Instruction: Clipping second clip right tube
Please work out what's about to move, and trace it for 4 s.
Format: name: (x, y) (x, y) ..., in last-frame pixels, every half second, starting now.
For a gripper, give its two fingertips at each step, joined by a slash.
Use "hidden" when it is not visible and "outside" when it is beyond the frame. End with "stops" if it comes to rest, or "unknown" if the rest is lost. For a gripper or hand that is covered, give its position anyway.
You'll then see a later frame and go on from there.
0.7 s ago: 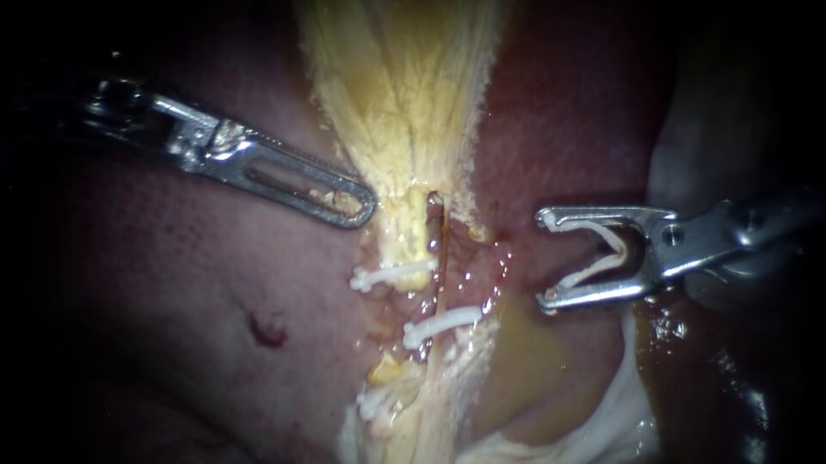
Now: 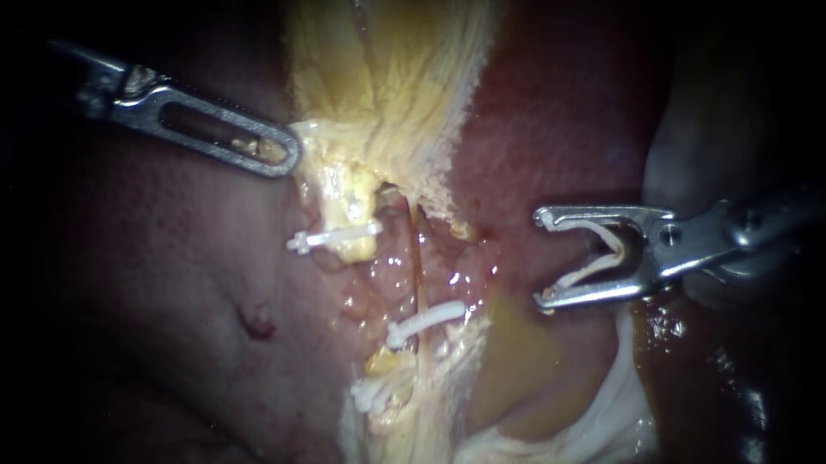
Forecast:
white surgical clip: (585, 255) (539, 274) (493, 293) (460, 299) (433, 319) (430, 342) (435, 350) (443, 331) (441, 318)
right gripper: (536, 215)/(537, 304) (494, 237)/(491, 318) (452, 258)/(445, 333) (420, 266)/(416, 338) (393, 289)/(392, 359) (385, 314)/(391, 387) (387, 330)/(396, 391) (394, 325)/(399, 359) (390, 318)/(391, 340)

